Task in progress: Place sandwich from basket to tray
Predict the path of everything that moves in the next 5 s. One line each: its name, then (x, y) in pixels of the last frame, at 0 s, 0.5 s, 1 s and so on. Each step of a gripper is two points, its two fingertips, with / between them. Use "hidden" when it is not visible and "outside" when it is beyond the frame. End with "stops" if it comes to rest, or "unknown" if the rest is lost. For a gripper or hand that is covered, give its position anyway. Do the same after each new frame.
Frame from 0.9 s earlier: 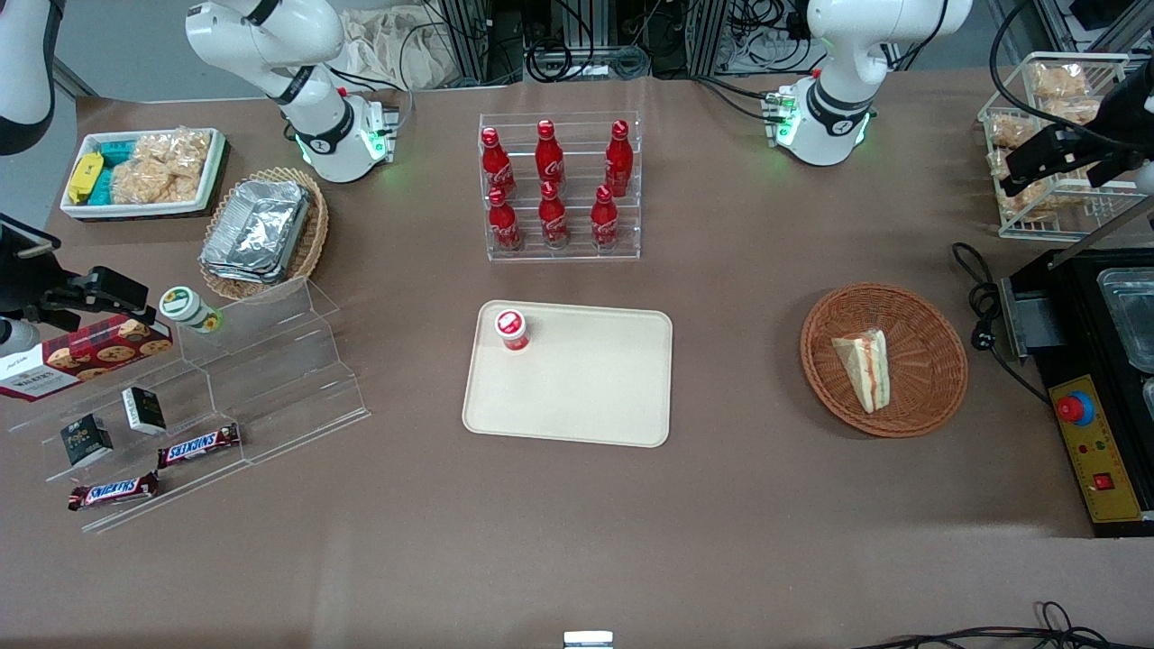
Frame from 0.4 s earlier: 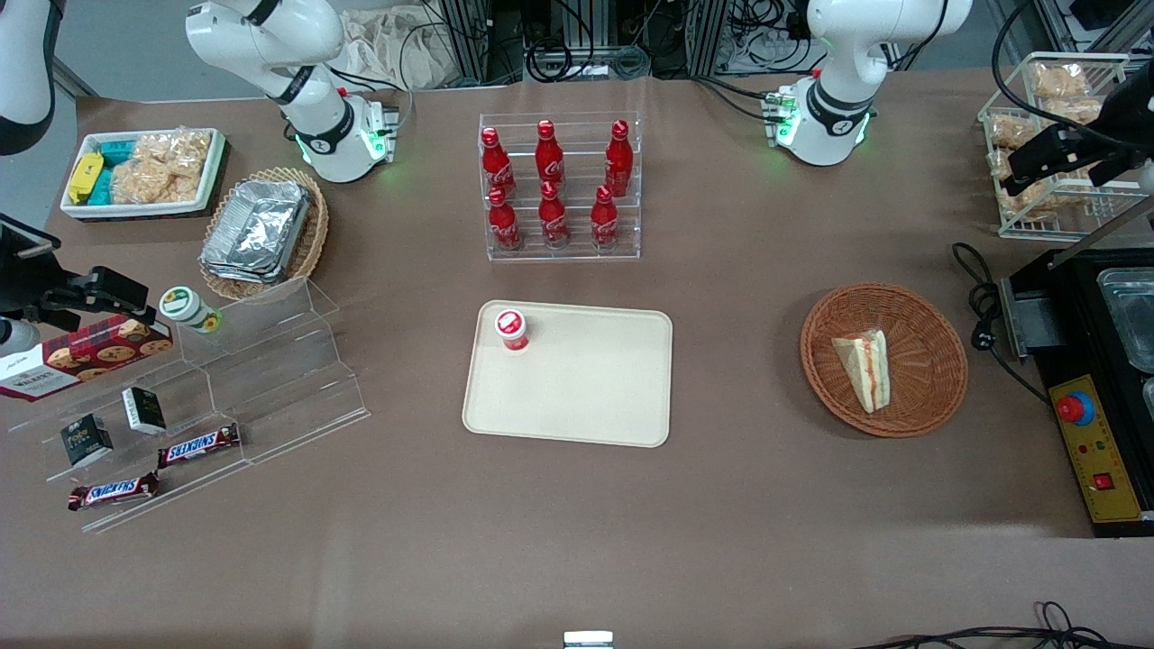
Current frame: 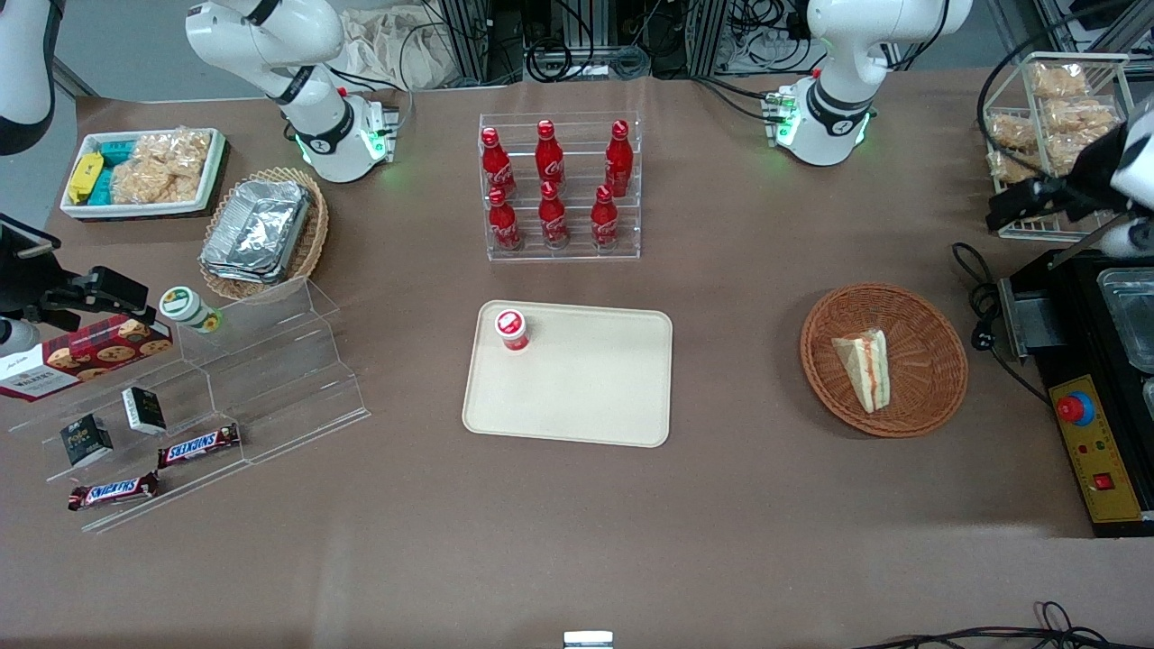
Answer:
wrapped triangular sandwich: (865, 368) (865, 368) (865, 368) (865, 368) (865, 368) (889, 361) (868, 318) (798, 273) (672, 322) (632, 367) hidden
gripper: (993, 237)/(1064, 228) (942, 338)/(1002, 323) (874, 364)/(925, 349) (846, 372)/(892, 358) (847, 371)/(876, 364) (880, 368)/(893, 365) (904, 298)/(920, 295) (774, 245)/(790, 242) (646, 308)/(661, 305) (623, 360)/(635, 357) (620, 378)/(633, 376)

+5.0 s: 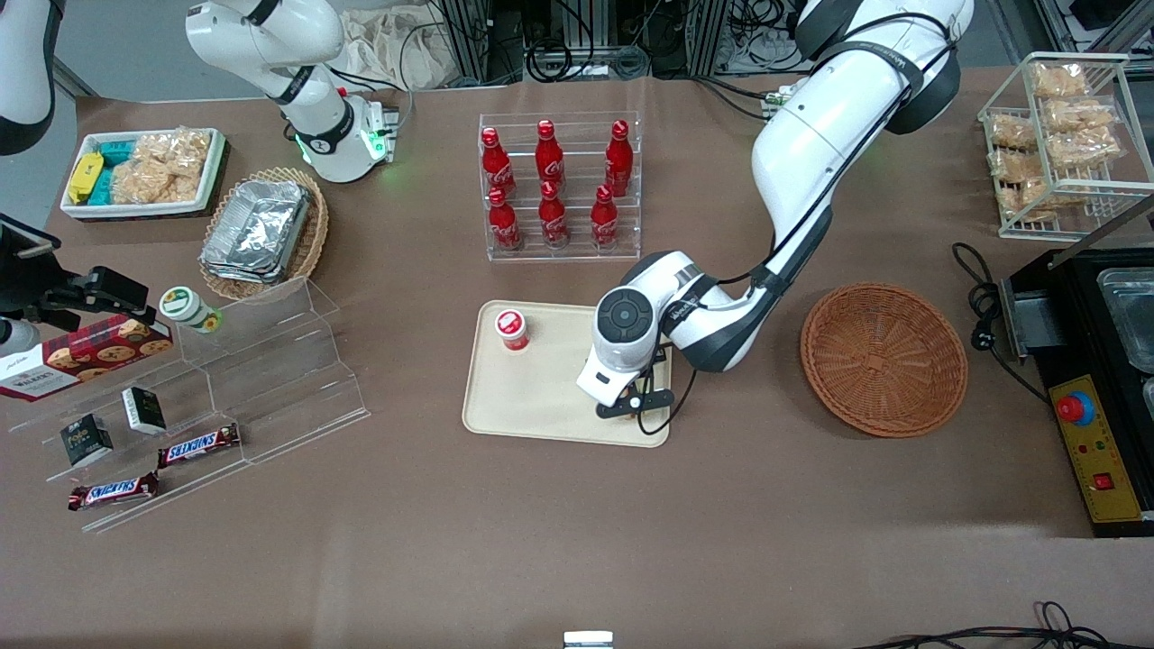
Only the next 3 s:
gripper: (619, 379)/(633, 376) (599, 395)/(644, 378) (673, 381)/(725, 348) (770, 365)/(825, 329) (850, 349)/(913, 321) (959, 313)/(1030, 296) (991, 248)/(1063, 234)

